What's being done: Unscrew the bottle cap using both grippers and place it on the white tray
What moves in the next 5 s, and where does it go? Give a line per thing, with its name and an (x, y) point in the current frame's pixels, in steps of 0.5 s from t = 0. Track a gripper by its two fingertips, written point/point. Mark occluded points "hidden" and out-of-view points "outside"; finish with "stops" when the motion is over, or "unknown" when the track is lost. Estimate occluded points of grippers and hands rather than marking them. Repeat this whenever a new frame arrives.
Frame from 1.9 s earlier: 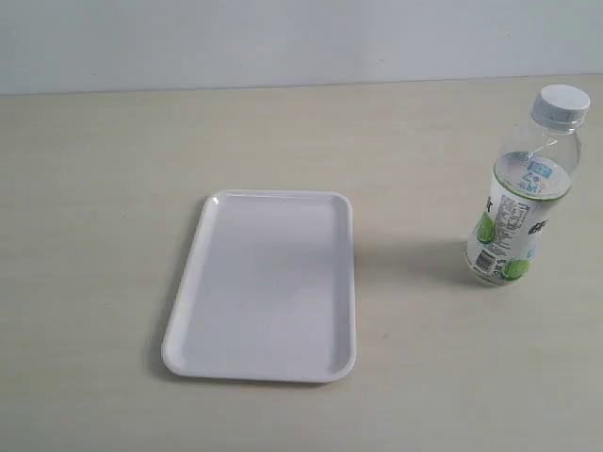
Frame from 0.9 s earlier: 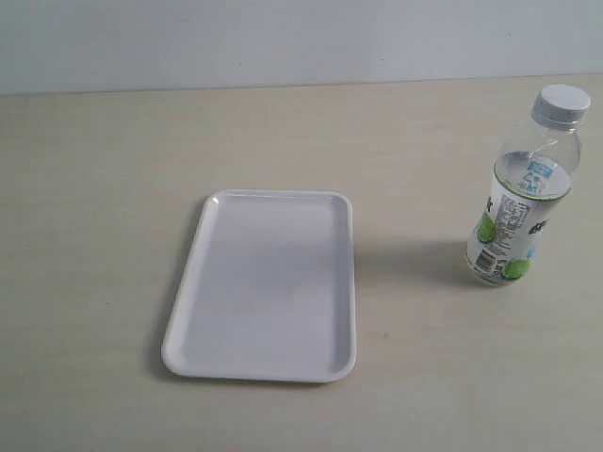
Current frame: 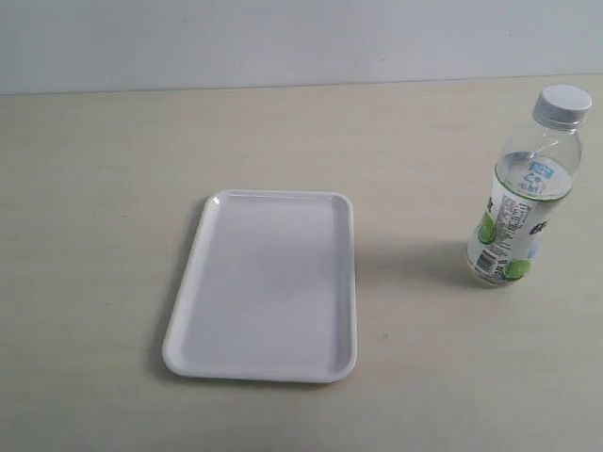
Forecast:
clear plastic bottle with lime label: (524, 196) (524, 196) (520, 193) (511, 188) (511, 188) (511, 188) (511, 188) (511, 188) (511, 188) (497, 191) (467, 194)
white bottle cap: (562, 105) (562, 105) (556, 102) (546, 98) (546, 98) (546, 98) (546, 98) (546, 98) (547, 98) (529, 101) (490, 105)
robot's right gripper: outside (487, 259)/(575, 241) (463, 237)/(553, 213) (460, 215)/(549, 194) (462, 211)/(553, 191) (467, 206)/(560, 187) (467, 200)/(560, 181) (466, 190)/(559, 170) (475, 186)/(543, 171) (465, 190)/(525, 171) (435, 201)/(490, 172)

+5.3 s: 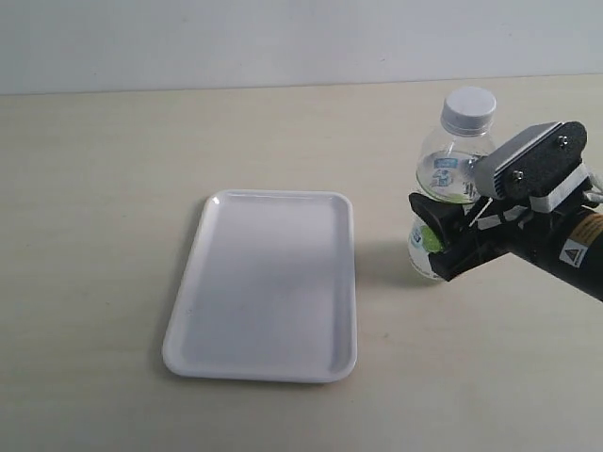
white bottle cap: (469, 107) (454, 115) (444, 119) stops
robot's left gripper: outside outside outside outside outside (37, 44)/(38, 44) (169, 93)/(169, 94) (300, 9)/(339, 69) (387, 29)/(452, 63) (419, 77)/(482, 118) (420, 80)/(480, 121)
robot's right gripper: (418, 201)/(470, 167) (412, 210)/(460, 170) (412, 215)/(458, 170) (415, 217)/(459, 173) (418, 221)/(461, 176) stops

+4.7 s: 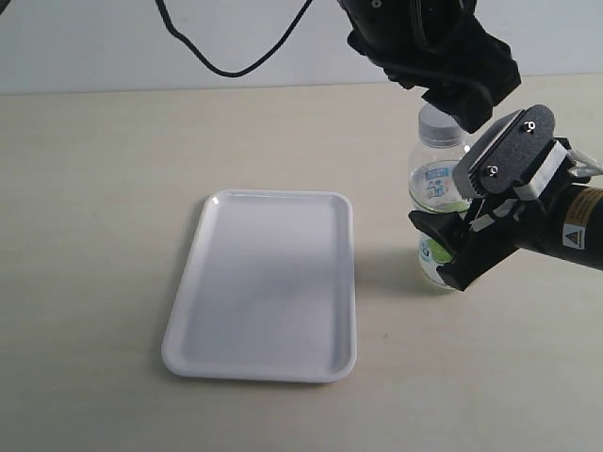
robot's left gripper: (416, 81)/(477, 123) (420, 84)/(480, 125) (416, 99)/(472, 139) (426, 106)/(464, 133) (421, 112)/(466, 132) (412, 121)/(467, 123) (408, 123)/(464, 107) (410, 121)/(466, 105) (410, 90)/(473, 130) (421, 98)/(417, 170) (434, 86)/(423, 160)

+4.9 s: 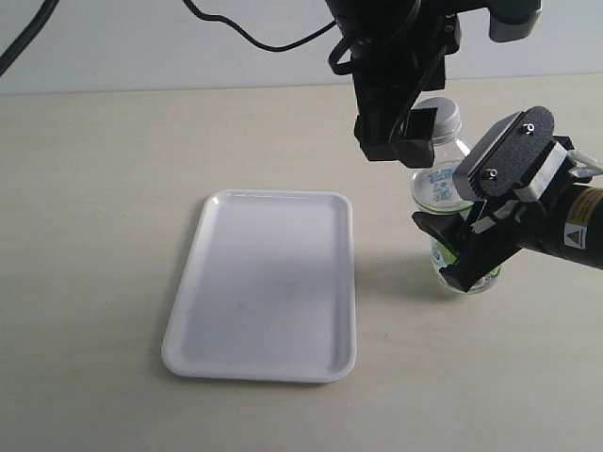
white bottle cap: (436, 117) (436, 117) (442, 119) (451, 124) (455, 122) (448, 114) (440, 112) (438, 114) stops
robot's left gripper: (431, 91)/(420, 164) (436, 94)/(428, 150) (434, 98)/(430, 144) (430, 106)/(453, 146) (438, 125)/(491, 142) (419, 123)/(475, 104) (416, 125)/(470, 100) (411, 125)/(488, 92) (408, 94)/(497, 96) (428, 59)/(439, 129) (442, 72)/(430, 144)

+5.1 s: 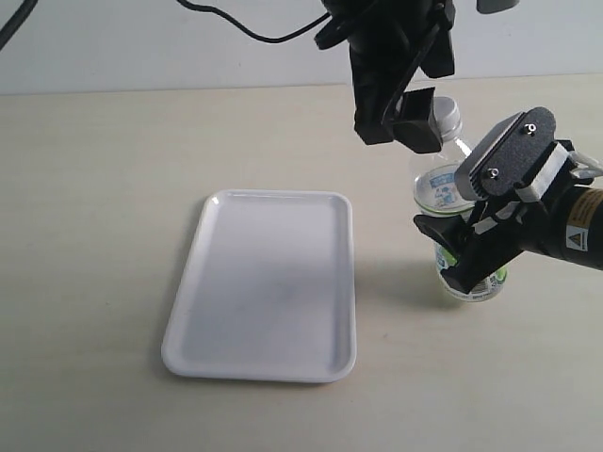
clear plastic bottle with lime label: (454, 207) (454, 207) (454, 207) (454, 207) (455, 207) (456, 207) (456, 197) (456, 181) (454, 179) stops
white bottle cap: (435, 117) (435, 117) (435, 117) (436, 116) (438, 112) (438, 103) (412, 72) (361, 45) (327, 116) (294, 186) (288, 236)
robot's left gripper: (443, 75)/(430, 147) (435, 86)/(423, 145) (437, 104)/(428, 149) (430, 107)/(441, 146) (419, 114)/(461, 128) (420, 117)/(473, 103) (393, 55)/(446, 38) (334, 66)/(380, 80) (282, 131)/(322, 152) (267, 193)/(302, 216) (272, 231)/(304, 255)
robot's right gripper: (425, 226)/(467, 180) (424, 227)/(466, 181) (424, 227)/(466, 181) (424, 227)/(466, 180) (424, 226)/(467, 181) (425, 223)/(470, 180) (425, 221)/(470, 179) (424, 183)/(476, 149) (430, 159)/(486, 129) (417, 183)/(468, 155) (416, 185)/(467, 157)

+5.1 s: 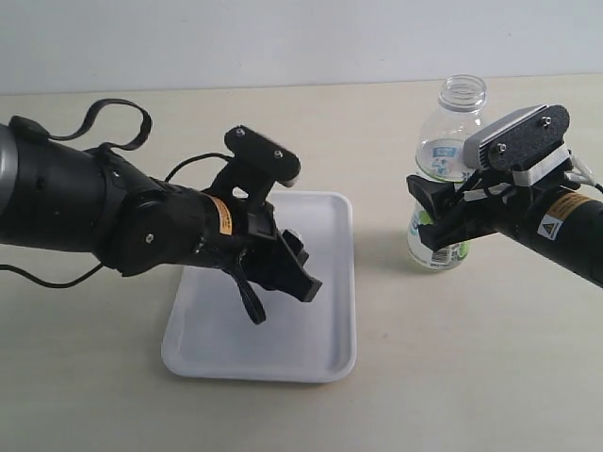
white bottle cap: (288, 245) (280, 277) stops
robot's left gripper: (272, 240)/(303, 263) (268, 268)/(297, 292) (267, 266)/(300, 294) (268, 219)/(318, 257) (268, 214)/(319, 252) (260, 207)/(302, 236) (237, 233)/(249, 242) (170, 225)/(171, 225) (164, 218)/(165, 218) outside outside
robot's right gripper: (416, 185)/(467, 157) (416, 185)/(467, 157) (416, 185)/(467, 157) (416, 185)/(467, 157) (407, 178)/(474, 145) (427, 188)/(496, 155) (457, 200)/(536, 169) (476, 203)/(559, 174) stops

